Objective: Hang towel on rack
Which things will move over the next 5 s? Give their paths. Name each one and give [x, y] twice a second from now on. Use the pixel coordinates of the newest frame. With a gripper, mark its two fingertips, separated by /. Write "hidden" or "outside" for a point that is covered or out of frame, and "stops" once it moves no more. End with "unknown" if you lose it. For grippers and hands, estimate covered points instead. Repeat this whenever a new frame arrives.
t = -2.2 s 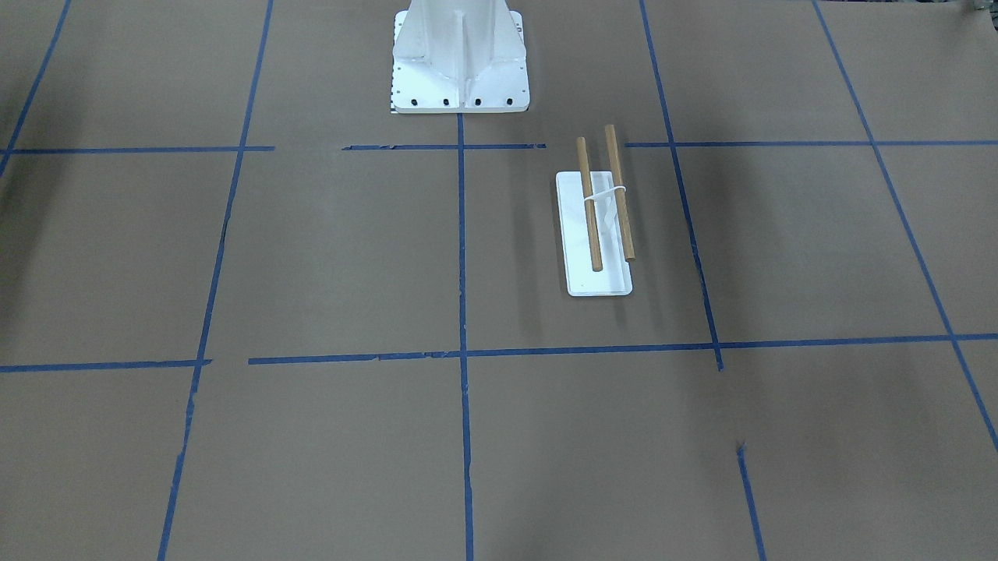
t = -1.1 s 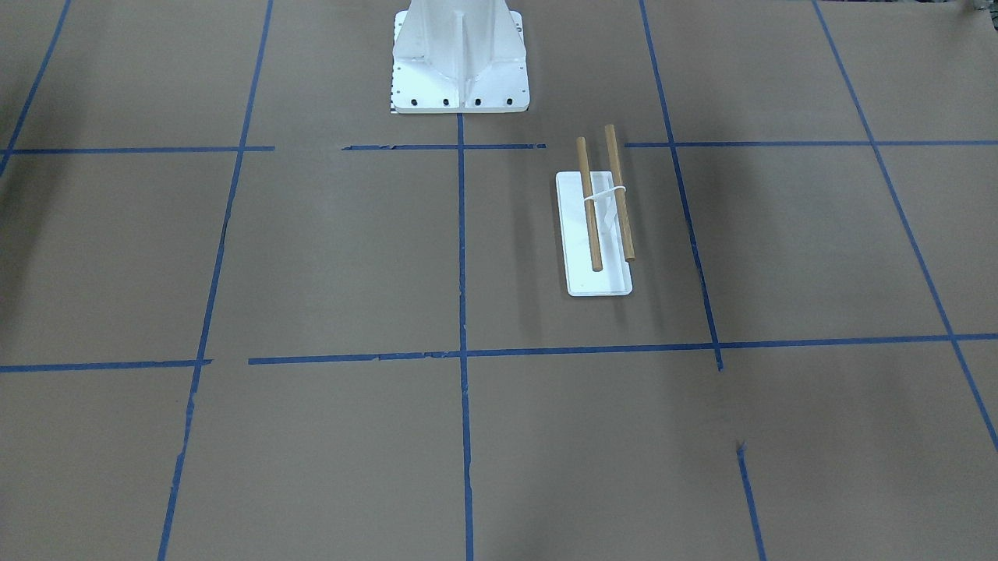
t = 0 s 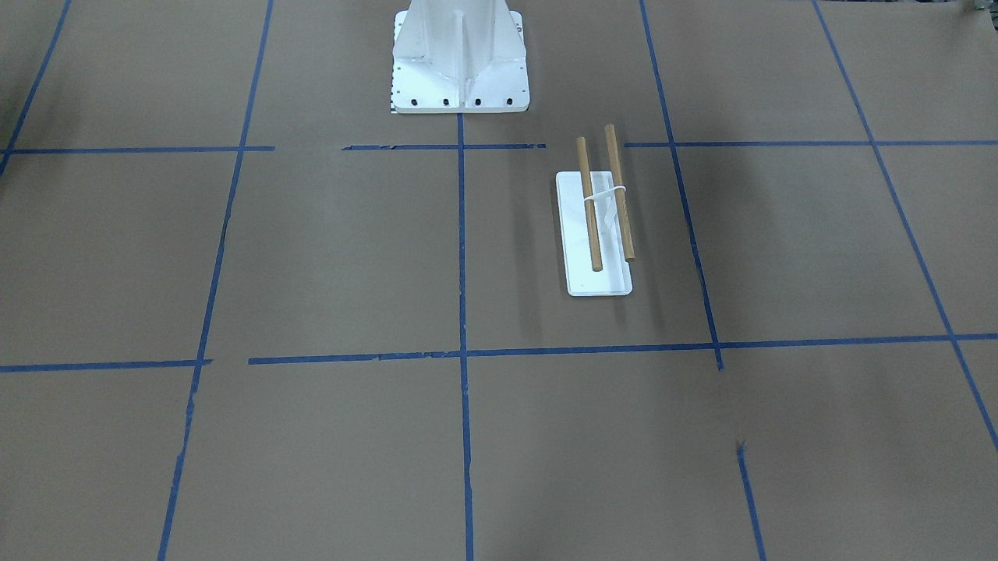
purple towel: hidden hidden hidden hidden hidden hidden [366, 263] [391, 223] [427, 169] [457, 127] [465, 115]
robot's left gripper: outside outside outside outside outside outside [970, 294]/[905, 269] [797, 292]/[753, 285] [655, 247]/[618, 254] [580, 203]/[542, 216] [521, 167]/[478, 177]
robot's right gripper: outside outside outside outside outside [78, 338]/[70, 343] [330, 275]/[323, 281] [417, 183]/[410, 189] [441, 122]/[433, 128] [467, 95]/[461, 102] [473, 86]/[466, 94]

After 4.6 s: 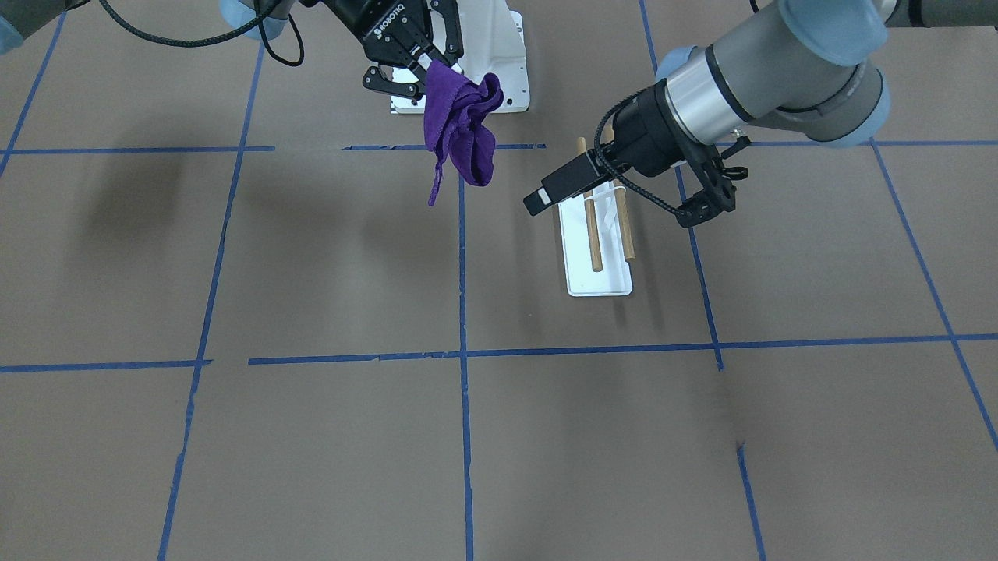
purple towel: [462, 120] [466, 114] [469, 107] [471, 104] [473, 101] [483, 136] [500, 200] [499, 207] [495, 206] [489, 190] [516, 202]
robot's left gripper: [568, 195]/[530, 209] [515, 163]/[471, 173] [499, 150]/[453, 156] [479, 150]/[457, 151] [476, 156]/[475, 156] [478, 157]/[477, 157] [481, 159]/[480, 159] [485, 156]/[484, 156] [486, 146]/[485, 146] [485, 120]/[484, 120] [512, 125]/[511, 124]
robot's right gripper: [469, 94]/[463, 101] [473, 84]/[467, 91] [477, 78]/[471, 85] [480, 72]/[473, 79] [480, 64]/[474, 71] [488, 47]/[468, 73] outside/[441, 69] outside/[379, 55] [253, 37]/[193, 103] [13, 178]/outside outside

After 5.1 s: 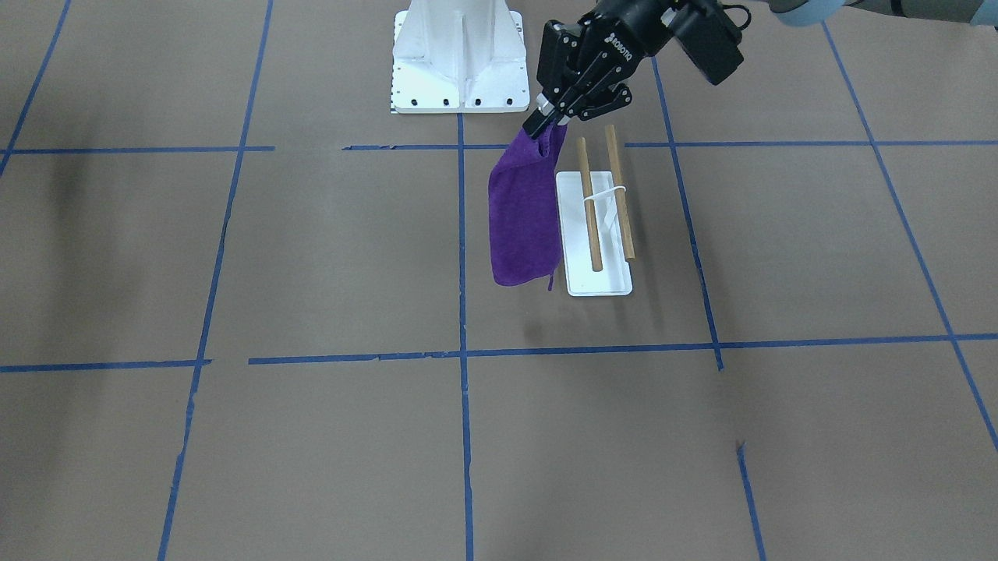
purple towel: [526, 207] [535, 175] [551, 150] [580, 138] [590, 162] [599, 189] [603, 204] stops
robot's left gripper: [525, 134]/[524, 133] [566, 118]/[565, 117] [554, 105]/[553, 105] [602, 101]/[601, 102] [683, 135]/[682, 135] [721, 177]/[718, 178] [744, 189]/[704, 199] [794, 200]/[730, 209] [890, 233]/[817, 229] outside/[944, 238] outside

